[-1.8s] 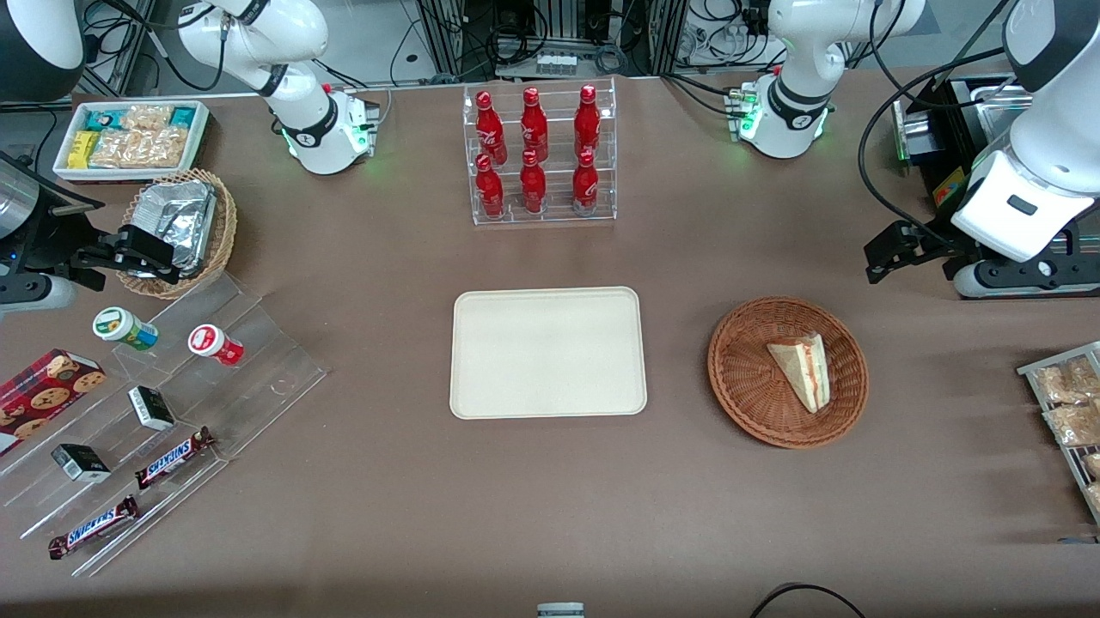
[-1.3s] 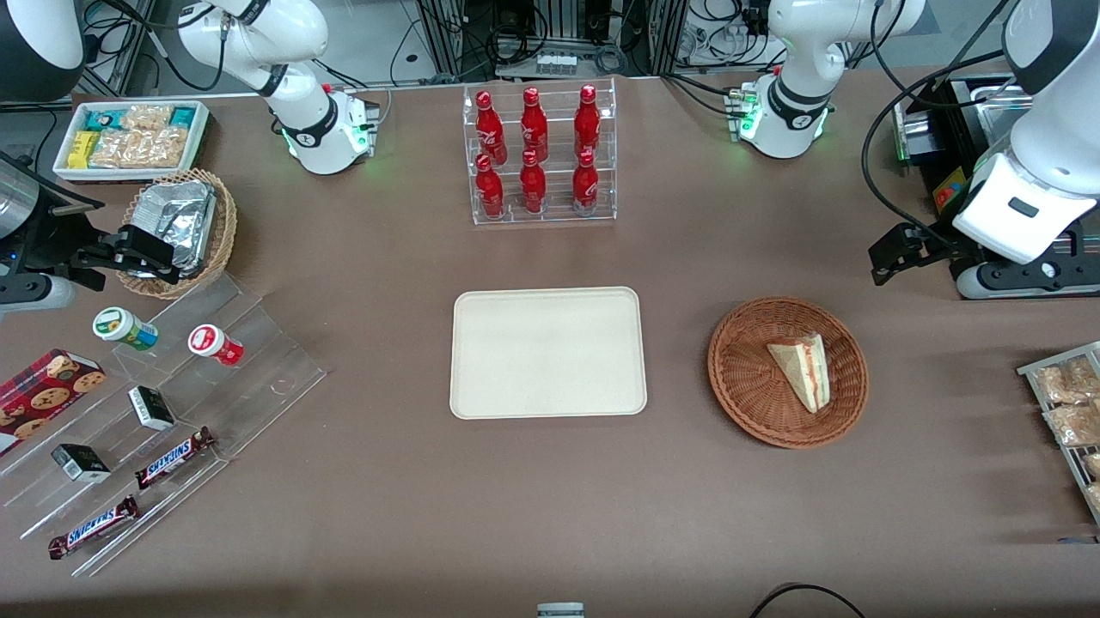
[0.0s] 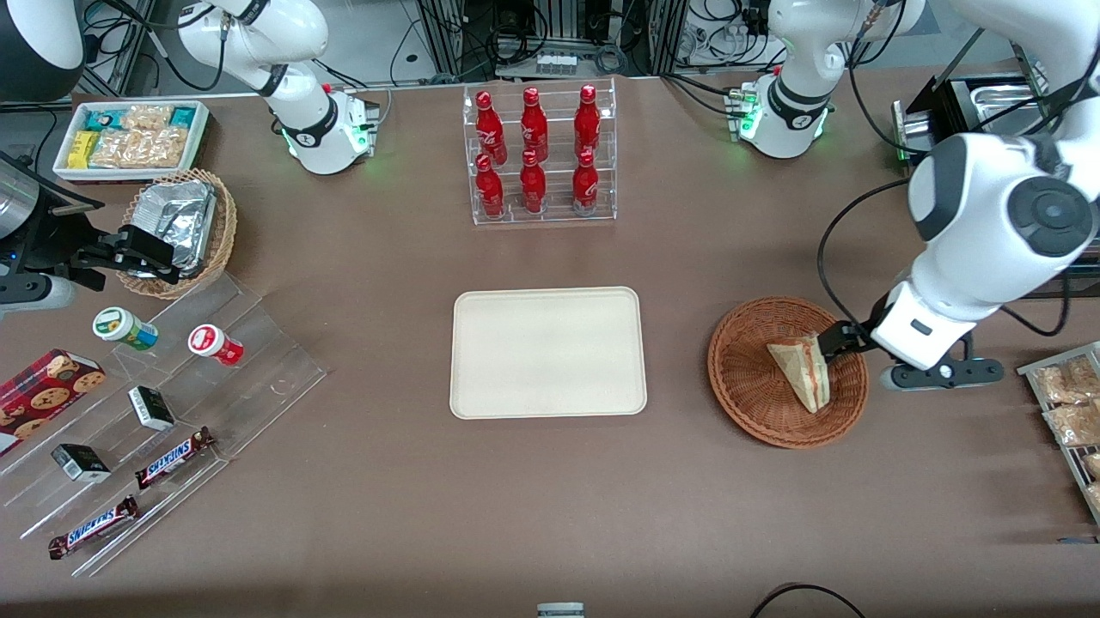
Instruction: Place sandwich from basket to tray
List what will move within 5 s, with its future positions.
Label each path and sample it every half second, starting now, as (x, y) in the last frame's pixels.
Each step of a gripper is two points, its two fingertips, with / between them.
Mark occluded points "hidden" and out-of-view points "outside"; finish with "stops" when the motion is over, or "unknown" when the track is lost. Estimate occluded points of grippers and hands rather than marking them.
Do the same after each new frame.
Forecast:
triangular sandwich: (803, 369) (803, 369) (803, 369) (803, 369) (803, 369) (803, 369) (805, 371) (817, 373) (796, 375) (751, 378) (682, 377)
gripper: (829, 357)/(889, 352) (814, 355)/(867, 346) (810, 356)/(854, 338) (794, 346)/(837, 328) (786, 345)/(828, 328) (788, 352)/(827, 335) (788, 361)/(818, 348) (811, 364)/(825, 358) (804, 358)/(813, 355) (745, 353)/(754, 351) (675, 353)/(684, 351)

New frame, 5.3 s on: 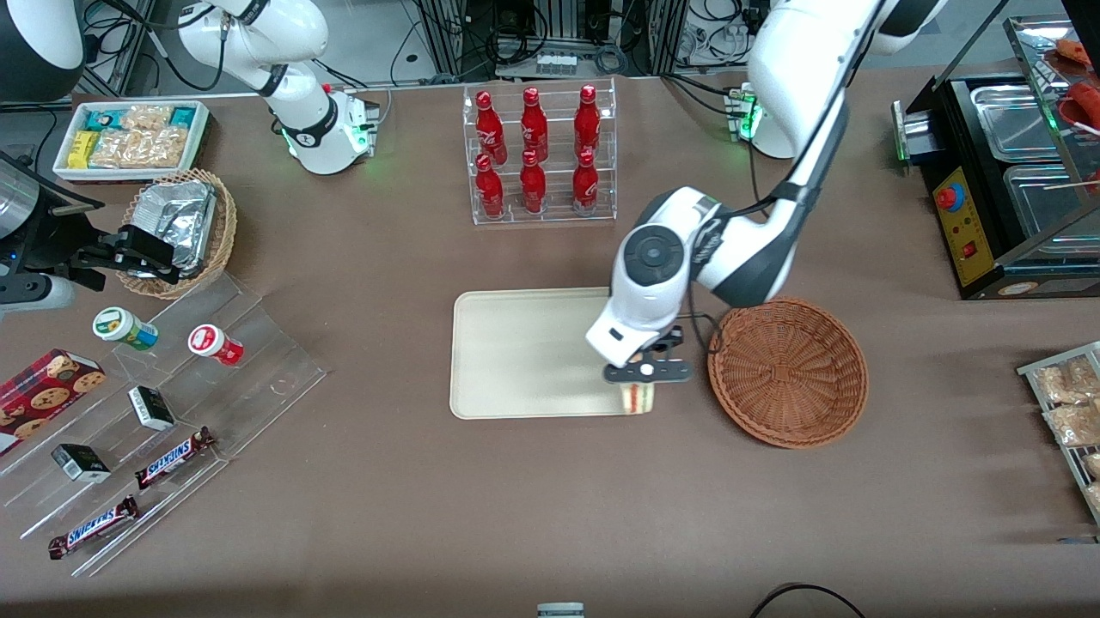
triangular sandwich: (638, 376) (593, 372) stops
gripper: (634, 355)/(643, 354) (593, 350)/(602, 350) (591, 349)/(599, 350) (590, 353)/(598, 353) (588, 354)/(595, 354) (586, 354)/(593, 354) (574, 354)/(605, 354) (560, 358)/(607, 359) (558, 355)/(609, 356) (613, 346)/(674, 340) (741, 360)/(803, 339)

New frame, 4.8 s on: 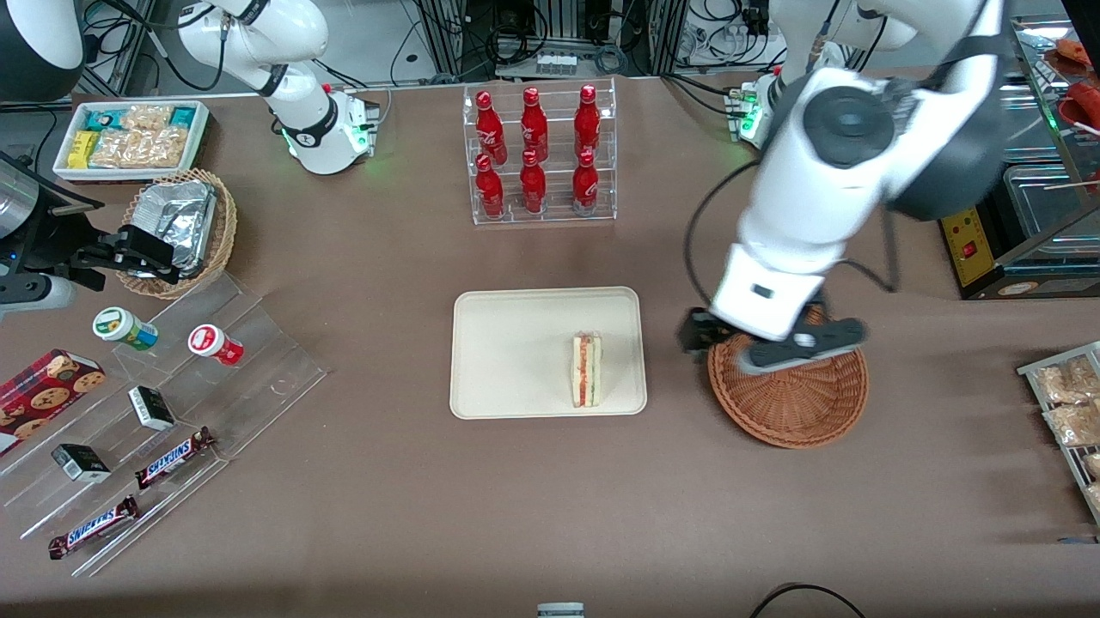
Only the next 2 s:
gripper: (696, 358)/(759, 342) (819, 339)/(884, 316) (884, 284)/(953, 269) (883, 248)/(955, 240) (878, 231)/(951, 225)

